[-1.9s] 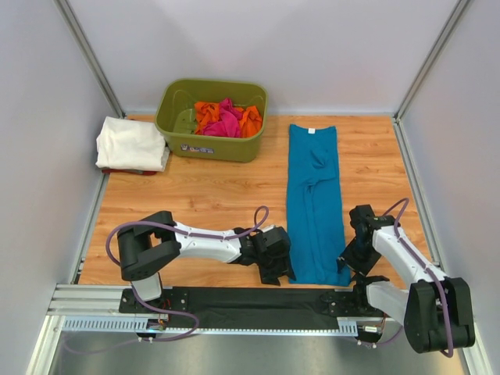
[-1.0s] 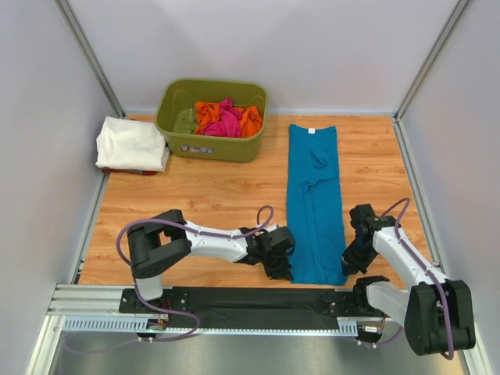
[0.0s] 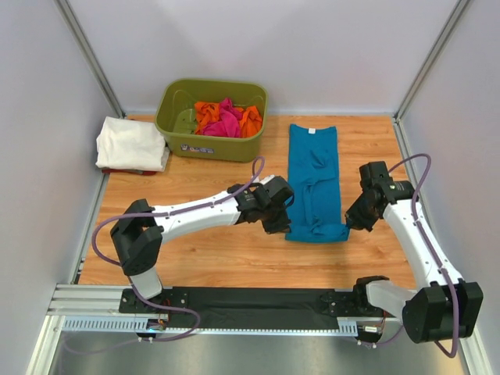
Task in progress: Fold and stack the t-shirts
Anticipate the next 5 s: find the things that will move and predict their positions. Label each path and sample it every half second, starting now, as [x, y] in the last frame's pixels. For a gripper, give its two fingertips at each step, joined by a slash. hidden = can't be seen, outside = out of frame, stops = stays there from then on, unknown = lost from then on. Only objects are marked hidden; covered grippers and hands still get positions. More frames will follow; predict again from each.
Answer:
teal t-shirt: [314, 186] [314, 183] [313, 179] [313, 178] stops
robot's left gripper: [289, 230]/[289, 230] [287, 207]/[287, 207] [289, 189]/[289, 189] [289, 184]/[289, 184] [287, 186]/[287, 186] [290, 180]/[290, 180] [280, 171]/[297, 169] [281, 187]/[303, 178] [258, 193]/[281, 188] [251, 192]/[275, 189] [271, 178]/[291, 177]
robot's right gripper: [349, 226]/[349, 226] [343, 204]/[343, 204] [339, 186]/[339, 186] [341, 186]/[341, 186] [338, 185]/[338, 185] [341, 182]/[342, 182] [333, 160]/[347, 169] [324, 180]/[338, 201] [321, 168]/[333, 189] [322, 143]/[331, 165] [329, 137]/[341, 152]

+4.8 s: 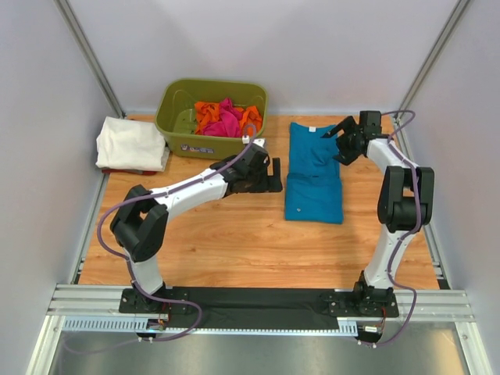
teal t-shirt: [314, 174] [314, 174] [314, 174] [314, 174] [314, 174] [314, 174] [314, 175] [314, 175] [314, 176] [315, 187] [311, 192]
robot's left gripper: [258, 188]/[281, 187] [297, 170]/[308, 169] [305, 168]/[316, 165] [290, 158]/[305, 156] [287, 162]/[306, 161] [274, 217]/[290, 214] [281, 216]/[295, 213] [284, 216]/[292, 213] [288, 216]/[288, 216] [282, 225]/[282, 225] [280, 226]/[280, 226]
robot's right gripper: [323, 137]/[334, 156] [359, 145]/[371, 159] [359, 153]/[372, 167] [351, 157]/[367, 174] [341, 192]/[358, 209] [335, 218]/[349, 231] [334, 215]/[343, 224] [334, 216]/[340, 221] [337, 220]/[337, 220] [339, 234]/[339, 234] [345, 232]/[345, 232]

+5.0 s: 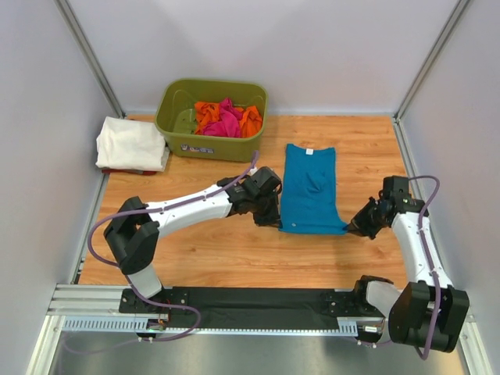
teal t-shirt: [310, 192] [313, 179] [312, 175] [310, 169] stops
robot's left gripper: [281, 225]/[281, 225] [289, 184]/[289, 184] [285, 171]/[285, 171] [285, 156]/[285, 156] [275, 151]/[288, 143] [290, 151]/[307, 146] [299, 163]/[299, 163] [289, 171]/[289, 171] [288, 179]/[288, 179] [303, 163]/[303, 163] [294, 196]/[294, 196]
robot's right gripper: [346, 230]/[346, 230] [353, 191]/[353, 191] [346, 167]/[346, 167] [341, 150]/[341, 150] [332, 128]/[343, 139] [328, 129]/[340, 140] [326, 151]/[328, 152] [327, 153]/[328, 154] [327, 161]/[328, 162] [338, 158]/[338, 158] [337, 184]/[337, 184]

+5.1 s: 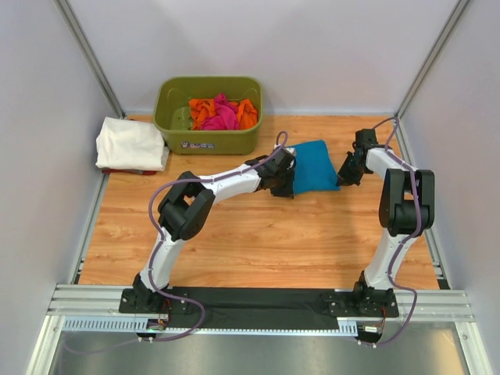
teal t-shirt: [309, 167] [309, 167] [309, 167] [309, 167] [309, 167] [309, 167] [309, 168] [281, 188] [224, 209] [177, 202] [151, 179]
robot's left gripper: [293, 197]/[293, 197] [294, 186]/[294, 186] [295, 192]/[295, 192] [286, 198]/[286, 198] [276, 164]/[296, 163] [277, 175]/[295, 169] [291, 172]/[291, 172] [262, 195]/[262, 195] [200, 207]/[200, 207] [156, 192]/[156, 192] [136, 162]/[136, 162]
robot's right gripper: [338, 184]/[338, 184] [340, 170]/[340, 170] [328, 164]/[328, 164] [328, 170]/[328, 170] [337, 117]/[353, 127] [341, 136]/[358, 147] [342, 138]/[359, 149] [339, 169]/[355, 180] [340, 171]/[356, 182] [339, 165]/[355, 176] [340, 163]/[355, 174]

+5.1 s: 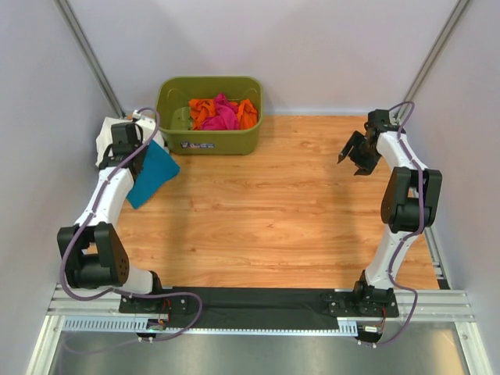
teal t-shirt: [146, 173] [144, 153] [142, 150] [136, 136] [135, 134] [136, 137] stops
robot's left gripper: [131, 158]/[131, 158] [125, 134]/[125, 134] [121, 128]/[121, 128] [122, 113]/[122, 113] [125, 111]/[129, 117] [85, 65]/[113, 75] [100, 119]/[122, 110] [127, 145]/[142, 140] [105, 122]/[128, 114] [107, 170]/[134, 157] [124, 197]/[151, 186]
robot's right gripper: [340, 163]/[355, 174] [341, 162]/[356, 172] [337, 162]/[352, 173] [335, 161]/[350, 172] [334, 160]/[348, 170] [331, 155]/[345, 165] [334, 145]/[349, 156] [342, 117]/[358, 129] [345, 100]/[367, 115] [360, 141]/[382, 158] [346, 180]/[365, 197]

